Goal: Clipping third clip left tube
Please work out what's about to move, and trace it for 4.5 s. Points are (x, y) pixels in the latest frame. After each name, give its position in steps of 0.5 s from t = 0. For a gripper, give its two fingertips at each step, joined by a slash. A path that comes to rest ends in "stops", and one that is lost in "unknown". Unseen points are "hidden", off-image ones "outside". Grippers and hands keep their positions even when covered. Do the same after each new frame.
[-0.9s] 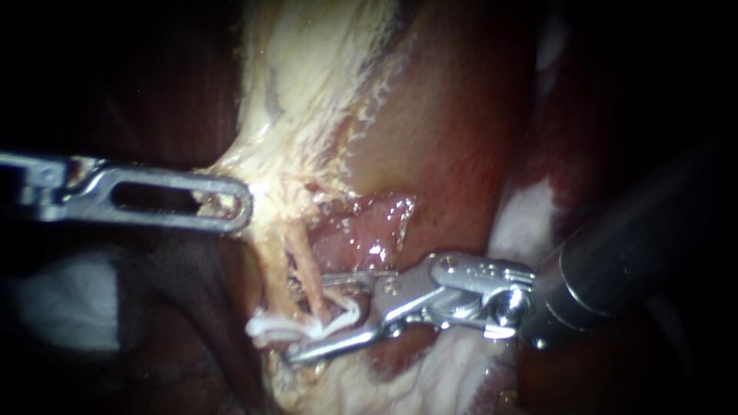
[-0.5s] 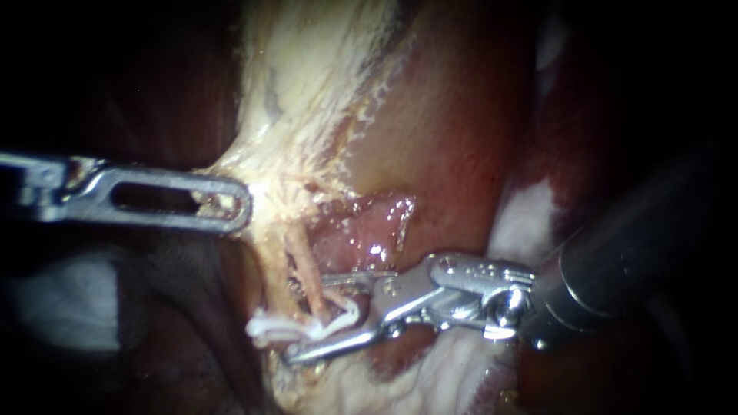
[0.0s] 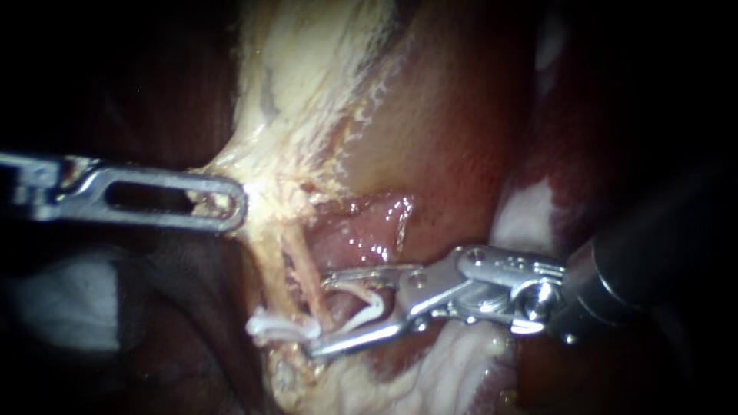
white surgical clip: (349, 309) (351, 311) (348, 313) (332, 314) (316, 315) (295, 319) (259, 322) (253, 306) (253, 287) (256, 273)
right gripper: (323, 279)/(309, 350) (314, 279)/(312, 357) (304, 279)/(310, 362) (290, 279)/(293, 361) (276, 280)/(276, 361) (255, 284)/(255, 366) (219, 295)/(221, 370) (210, 277)/(213, 351) (209, 258)/(210, 328) (214, 261)/(214, 291)

